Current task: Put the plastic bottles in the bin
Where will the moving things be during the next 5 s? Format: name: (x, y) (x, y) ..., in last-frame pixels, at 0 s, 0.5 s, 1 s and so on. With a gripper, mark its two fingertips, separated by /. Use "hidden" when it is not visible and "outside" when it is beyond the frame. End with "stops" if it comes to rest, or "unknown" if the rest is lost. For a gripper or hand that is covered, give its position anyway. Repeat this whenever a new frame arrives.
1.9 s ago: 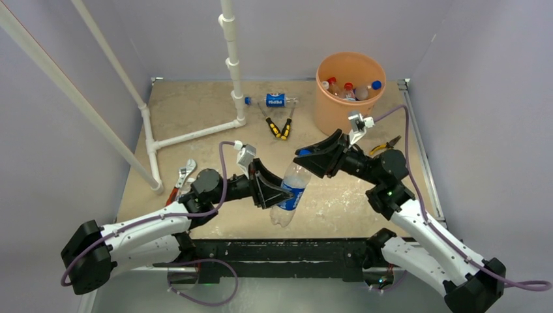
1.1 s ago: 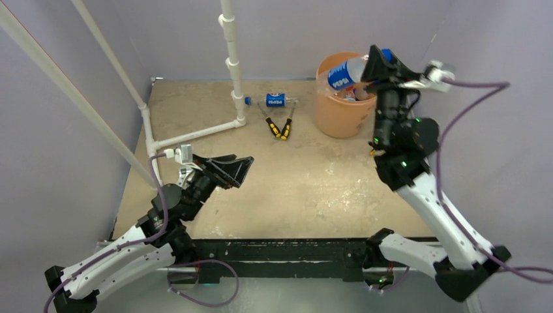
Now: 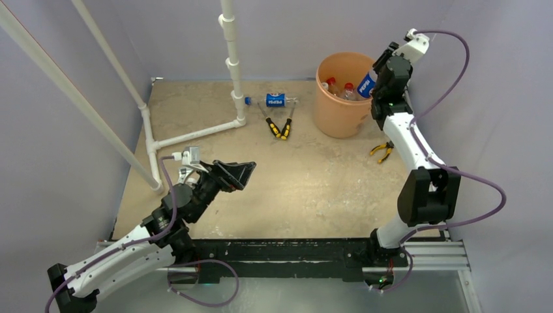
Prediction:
Pepsi bottle with blue cap: (369, 82) (366, 81) (373, 66) (359, 75) (355, 80) (357, 83) stops
robot's left gripper: (238, 162)/(254, 162) (238, 164)/(255, 164) (238, 164)/(255, 164) (246, 165)/(264, 164) (247, 163)/(265, 163) (242, 163)/(259, 163) (223, 166)/(243, 158) (204, 180)/(229, 167) (187, 182)/(213, 169) (175, 197)/(198, 182) (175, 205)/(196, 193)
robot's right gripper: (385, 52)/(393, 56) (390, 51)/(398, 55) (395, 39)/(404, 43) (369, 57)/(377, 60) (357, 63)/(377, 69) (371, 33)/(396, 44) (347, 84)/(366, 85) (281, 178)/(294, 169) (288, 196)/(300, 187) stops

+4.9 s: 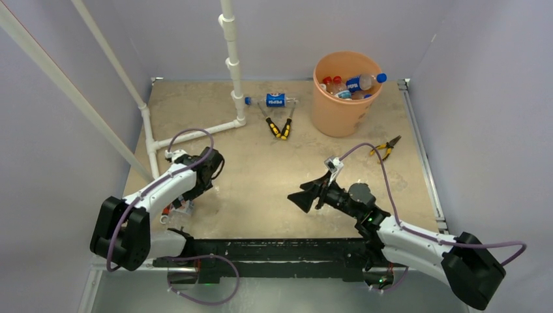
clear bottle with white cap: (182, 210) (182, 210) (189, 207) (193, 205) (199, 201) (206, 197) (217, 193) (242, 190) (266, 187) (281, 191) (284, 195)
robot's left gripper: (175, 204)/(197, 192) (176, 203)/(196, 193) (193, 191)/(203, 186) (184, 187)/(210, 175) (186, 203)/(209, 189) (207, 200)/(223, 190) (215, 196)/(229, 189) (235, 180)/(247, 179) (268, 180)/(273, 187) (285, 193)/(287, 207) (287, 196)/(289, 210)
robot's right gripper: (288, 195)/(299, 185) (287, 193)/(298, 184) (286, 190)/(298, 181) (286, 190)/(299, 181) (288, 188)/(300, 178) (288, 189)/(300, 179) (286, 186)/(299, 176) (290, 179)/(302, 168) (295, 173)/(301, 153) (295, 165)/(304, 148) (283, 165)/(291, 151)

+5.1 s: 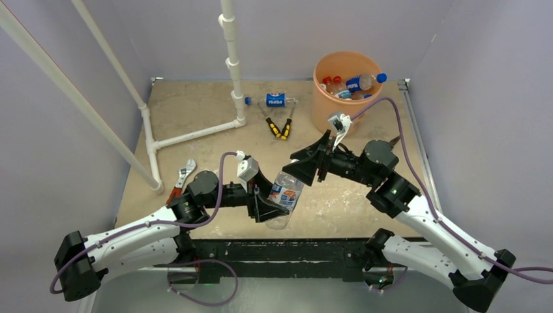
clear bottle with white cap: (285, 195) (286, 194) (294, 190) (302, 168) (328, 119) (355, 69) (354, 59) (350, 65) (350, 67) (347, 70) (344, 76)
robot's left gripper: (287, 195)/(289, 210) (286, 193)/(289, 208) (294, 186)/(297, 204) (291, 174)/(298, 194) (238, 160)/(256, 163) (221, 170)/(242, 163) (222, 171)/(243, 164) (221, 172)/(243, 164) (221, 172)/(243, 164) (223, 173)/(244, 164) (225, 175)/(245, 167)
robot's right gripper: (283, 166)/(290, 155) (286, 166)/(288, 161) (293, 167)/(295, 159) (313, 147)/(318, 140) (376, 86)/(385, 86) (377, 42)/(386, 45) (375, 39)/(382, 43) (367, 51)/(374, 55) (365, 53)/(375, 59) (366, 54)/(372, 57) (356, 60)/(363, 63)

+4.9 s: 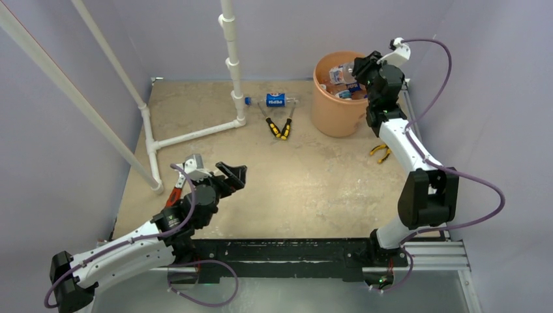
clear bottle with white cap: (345, 74) (341, 84) (339, 88) stops
robot's left gripper: (224, 174)/(245, 166) (230, 177)/(250, 169) (232, 177)/(252, 170) (242, 150)/(267, 142) (270, 135)/(292, 122) (282, 126)/(295, 108) (282, 108)/(288, 88) (284, 109)/(289, 89) (285, 105)/(287, 93) (286, 104)/(288, 96) (284, 95)/(285, 86)
robot's right gripper: (358, 59)/(364, 61) (348, 76)/(354, 78) (350, 76)/(368, 85) (358, 87)/(374, 89) (347, 133)/(362, 131) (346, 148)/(360, 146) (345, 151)/(360, 150) (343, 154)/(358, 152) (343, 154)/(357, 153) (343, 155)/(357, 154) (348, 156)/(362, 155)

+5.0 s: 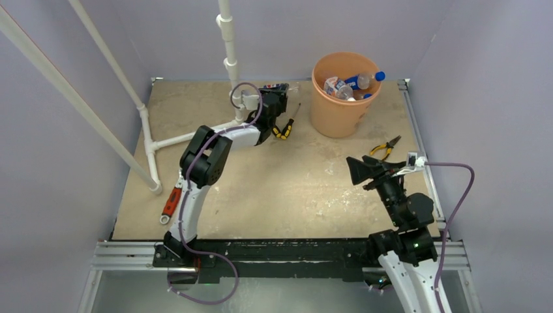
Pepsi bottle with blue cap: (273, 90) (279, 75) (300, 72) (321, 101) (326, 136) (312, 158) (291, 166) (287, 166) (284, 165) (285, 165) (294, 175)
robot's left gripper: (285, 94)/(285, 85) (291, 79)/(290, 71) (311, 81)/(308, 74) (328, 112)/(326, 106) (334, 157)/(333, 154) (317, 179)/(320, 190) (282, 178)/(289, 188) (277, 177)/(284, 188) (277, 177)/(284, 187) (273, 173)/(285, 188) (273, 165)/(287, 194)
robot's right gripper: (349, 156)/(363, 155) (353, 156)/(367, 155) (357, 155)/(373, 153) (365, 150)/(383, 143) (363, 144)/(381, 136) (336, 155)/(352, 138) (329, 149)/(340, 131) (301, 137)/(309, 122) (281, 133)/(290, 124) (286, 131)/(290, 128) (301, 152)/(302, 144)

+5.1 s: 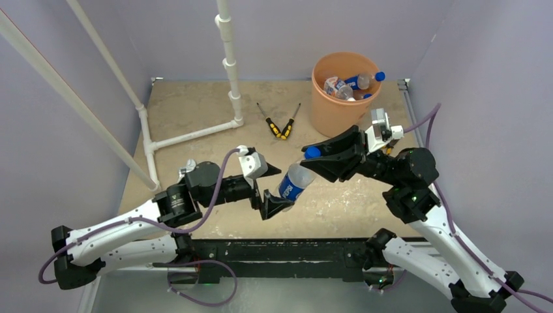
Pepsi bottle with blue cap: (297, 179) (295, 178) (295, 174) (295, 170) (294, 170) (293, 166) (320, 122) (357, 69) (368, 56) (362, 62) (355, 67)
robot's left gripper: (282, 171)/(294, 201) (298, 181)/(302, 198) (297, 175)/(302, 188) (295, 175)/(300, 186) (294, 173)/(300, 185) (291, 167)/(302, 187) (238, 145)/(262, 162) (228, 148)/(255, 158) (232, 153)/(258, 162) stops
robot's right gripper: (301, 158)/(302, 148) (300, 160)/(300, 150) (304, 147)/(310, 127) (296, 139)/(299, 133) (297, 144)/(304, 130) (299, 137)/(301, 133) (360, 68)/(368, 67) (370, 40)/(380, 43) (386, 37)/(394, 41) (376, 44)/(384, 47) (365, 54)/(373, 56)

